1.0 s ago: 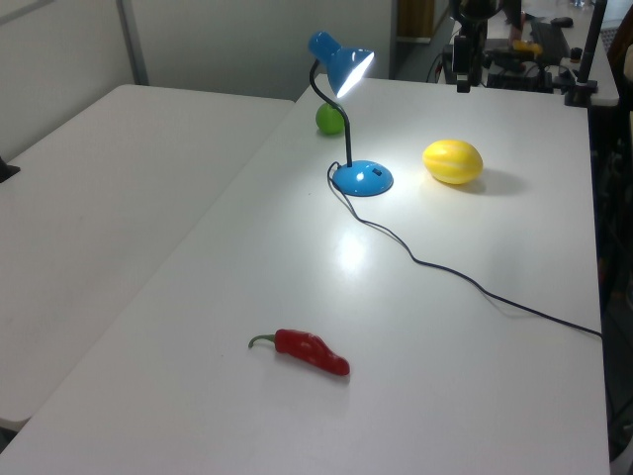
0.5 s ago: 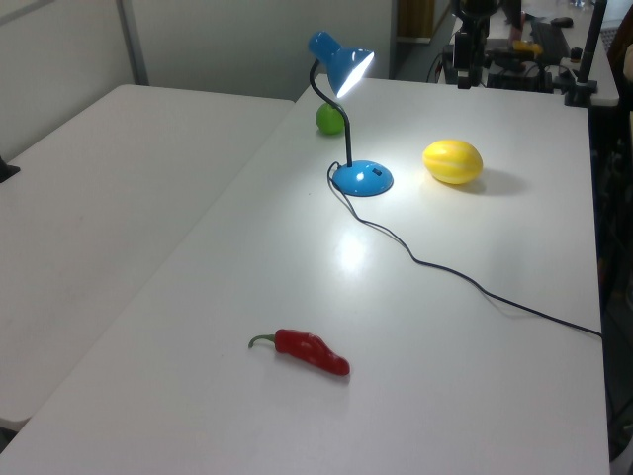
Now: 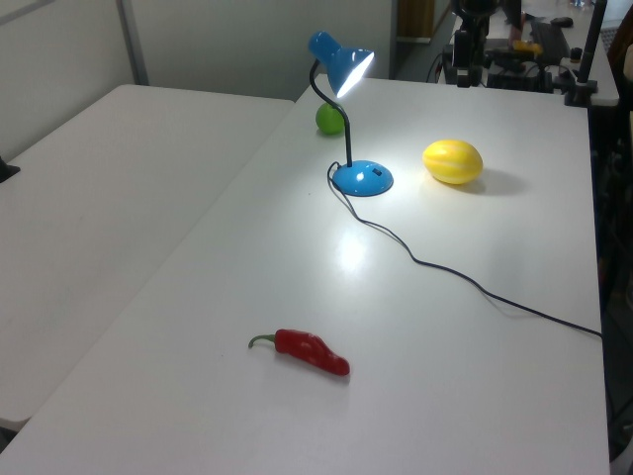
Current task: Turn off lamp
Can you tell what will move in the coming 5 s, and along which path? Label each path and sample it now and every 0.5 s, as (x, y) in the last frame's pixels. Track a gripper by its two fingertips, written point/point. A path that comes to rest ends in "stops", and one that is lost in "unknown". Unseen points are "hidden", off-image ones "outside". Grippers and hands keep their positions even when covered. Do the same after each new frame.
gripper: (476, 65)/(464, 86) (467, 58)/(454, 79) (458, 59)/(445, 80) (456, 67)/(447, 81) (451, 76)/(451, 77) (445, 83)/(445, 83) (427, 101)/(427, 101) (420, 132)/(420, 132) (411, 154)/(411, 154) (391, 164)/(391, 164) (382, 167)/(382, 167)

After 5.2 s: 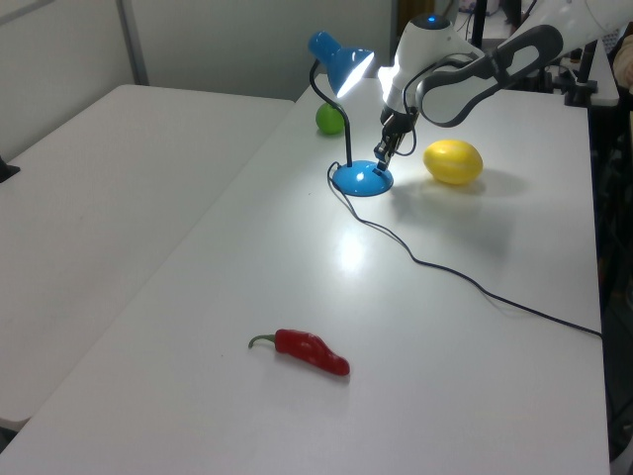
gripper: (382, 168)/(382, 168) (379, 167)/(379, 167) (379, 169)/(379, 170) (380, 171)/(380, 171) (384, 175)/(384, 175) (393, 181)/(393, 181) (402, 171)/(402, 171) (413, 146)/(413, 146) (442, 103)/(442, 103) (451, 90)/(450, 92) (460, 70)/(448, 88)

